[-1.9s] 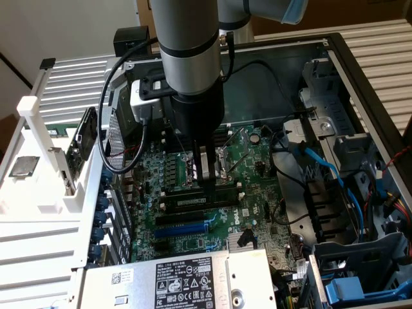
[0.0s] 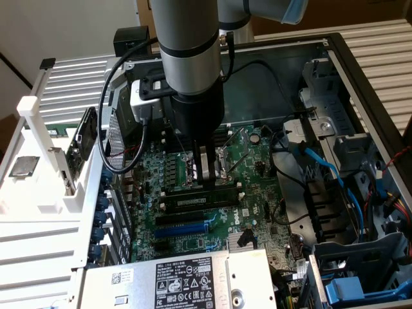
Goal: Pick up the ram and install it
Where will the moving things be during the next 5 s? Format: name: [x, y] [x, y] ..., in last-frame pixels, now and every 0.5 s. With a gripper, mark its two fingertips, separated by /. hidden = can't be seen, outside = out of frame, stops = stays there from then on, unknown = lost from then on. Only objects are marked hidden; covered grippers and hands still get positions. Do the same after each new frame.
black robot gripper: [210, 196]/[209, 187] [209, 195]/[208, 186] [207, 193]/[206, 185] [205, 192]/[205, 184] [204, 190]/[203, 184] [204, 189]/[203, 185] [204, 189]/[203, 186] [203, 189]/[203, 187] [204, 190]/[204, 188] stops

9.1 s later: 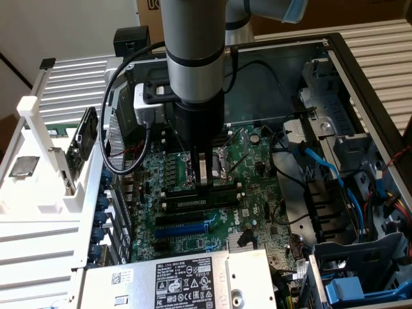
black robot gripper: [204, 195]/[204, 192] [203, 191]/[203, 189] [203, 188]/[203, 185] [202, 184]/[202, 182] stops

